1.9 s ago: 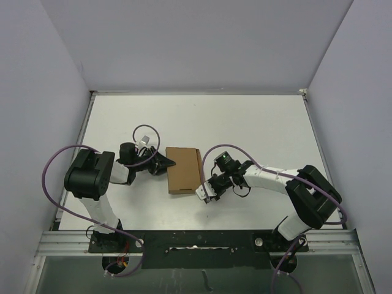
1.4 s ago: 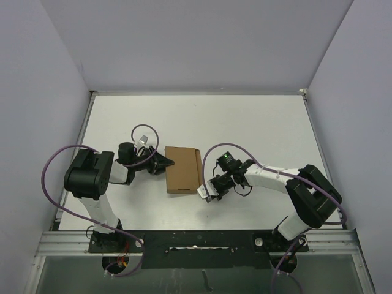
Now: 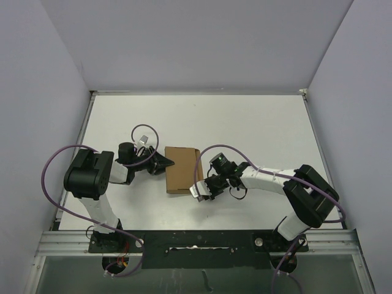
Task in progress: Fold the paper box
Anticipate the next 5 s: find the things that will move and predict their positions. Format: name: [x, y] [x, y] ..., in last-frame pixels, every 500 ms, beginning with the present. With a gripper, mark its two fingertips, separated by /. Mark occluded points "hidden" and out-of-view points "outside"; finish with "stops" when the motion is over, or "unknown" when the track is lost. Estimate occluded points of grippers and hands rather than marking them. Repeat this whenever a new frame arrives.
brown cardboard box: [183, 170] [183, 170] [181, 168] [179, 165] [186, 164] [197, 169] [203, 174] stops
robot's left gripper: [172, 166]/[173, 163] [172, 166]/[173, 163] [170, 163]/[172, 160] [169, 158]/[173, 156] [177, 153]/[181, 153] [200, 158]/[203, 160] [209, 163]/[210, 166] [211, 165]/[212, 169] [210, 165]/[211, 169] [196, 153]/[204, 172] [172, 164]/[184, 180]
robot's right gripper: [203, 194]/[202, 191] [202, 194]/[201, 192] [203, 191]/[202, 190] [205, 187]/[204, 184] [217, 167]/[218, 154] [235, 151]/[239, 132] [231, 164]/[233, 147] [224, 167]/[225, 153] [222, 164]/[222, 159] stops

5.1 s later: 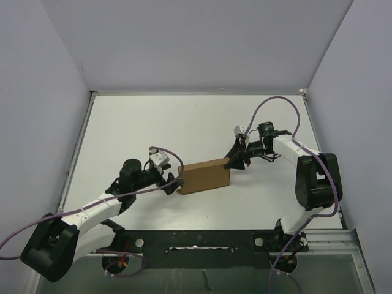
brown cardboard box: [204, 176] [204, 176] [205, 176] [209, 175] [216, 178] [223, 177] [229, 177] [230, 176] [230, 176] [232, 174] [235, 171]
robot's left gripper: [171, 165]/[184, 181] [179, 170]/[185, 180] [183, 175]/[185, 179] [187, 172]/[189, 177] [195, 171]/[197, 176] [203, 169]/[204, 175] [208, 168]/[210, 173] [210, 167]/[211, 172] [209, 167]/[211, 173] [195, 164]/[202, 173] [184, 182]/[193, 187]
robot's right gripper: [224, 166]/[224, 160] [224, 167]/[224, 161] [225, 167]/[224, 161] [231, 171]/[230, 157] [236, 166]/[235, 147] [222, 177]/[218, 156] [217, 174]/[216, 158] [217, 173]/[216, 161] [217, 171]/[217, 166] [220, 169]/[219, 163] [223, 164]/[223, 159]

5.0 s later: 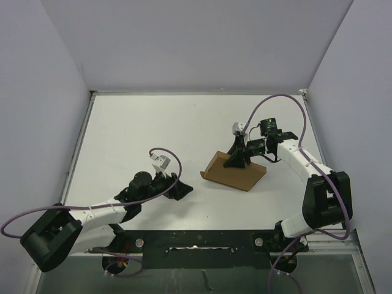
robot's left gripper: [183, 182]/[192, 187] [194, 179]/[201, 182] [198, 177]/[204, 180] [193, 176]/[199, 178] [195, 173]/[199, 175] [194, 173]/[199, 175] [184, 172]/[195, 178] [187, 177]/[196, 183] [189, 178]/[198, 185] [191, 181]/[199, 188] [196, 177]/[204, 183]

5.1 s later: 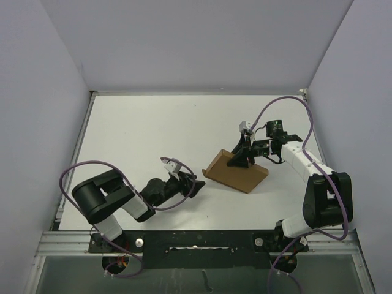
robot's left gripper: [197, 176]/[205, 182] [201, 174]/[208, 179] [202, 175]/[208, 179] [202, 176]/[206, 178] [200, 183]/[204, 188] [200, 179]/[205, 185] [199, 177]/[204, 181] [201, 174]/[206, 178] stops

